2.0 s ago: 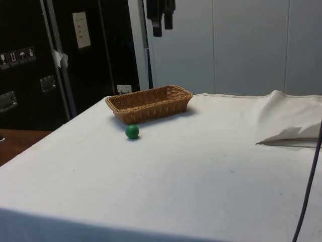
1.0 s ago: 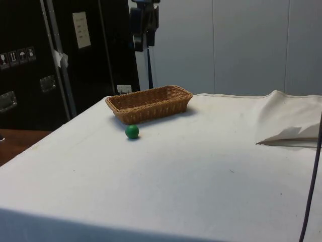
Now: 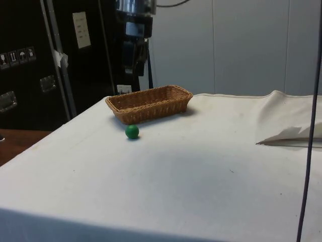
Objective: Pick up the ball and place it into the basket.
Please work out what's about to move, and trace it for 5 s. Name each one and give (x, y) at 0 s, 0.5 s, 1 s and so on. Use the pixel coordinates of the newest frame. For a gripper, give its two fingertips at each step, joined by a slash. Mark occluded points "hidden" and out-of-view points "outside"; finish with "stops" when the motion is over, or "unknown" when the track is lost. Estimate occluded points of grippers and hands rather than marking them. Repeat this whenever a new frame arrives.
green ball: (132, 132) (132, 132) (132, 132) (132, 132) (132, 132) (132, 132) (131, 128) (129, 117) (130, 101) (134, 91) (137, 87)
black robot gripper: (129, 81)/(139, 75) (128, 99)/(140, 91) (128, 115)/(140, 106) (127, 131)/(139, 120) (127, 135)/(137, 126) (127, 137)/(136, 129) (126, 133)/(134, 127) (123, 123)/(132, 116) (124, 107)/(133, 100) (128, 97)/(137, 90) (131, 92)/(140, 86)

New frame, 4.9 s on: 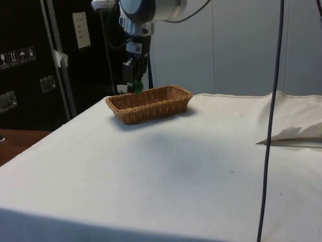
green ball: (137, 87) (139, 90) (139, 95) (140, 105) (146, 108) (154, 106) (162, 105) (168, 103) stops
black robot gripper: (131, 92)/(139, 86) (133, 95)/(141, 89) (134, 100)/(142, 94) (134, 105)/(144, 98) (132, 106)/(144, 96) (129, 98)/(142, 88) (125, 86)/(138, 78) (124, 78)/(136, 71) (130, 83)/(142, 76) (136, 88)/(147, 81) (140, 94)/(150, 86)

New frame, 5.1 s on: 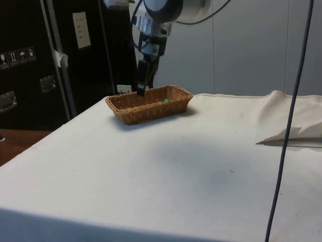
black robot gripper: (140, 95)/(150, 87) (148, 99)/(155, 89) (152, 99)/(157, 89) (154, 93)/(160, 83) (156, 85)/(163, 77) (157, 78)/(166, 71) (162, 69)/(172, 63) (171, 57)/(181, 54) (177, 47)/(187, 45) (183, 41)/(193, 39) (187, 41)/(196, 37)

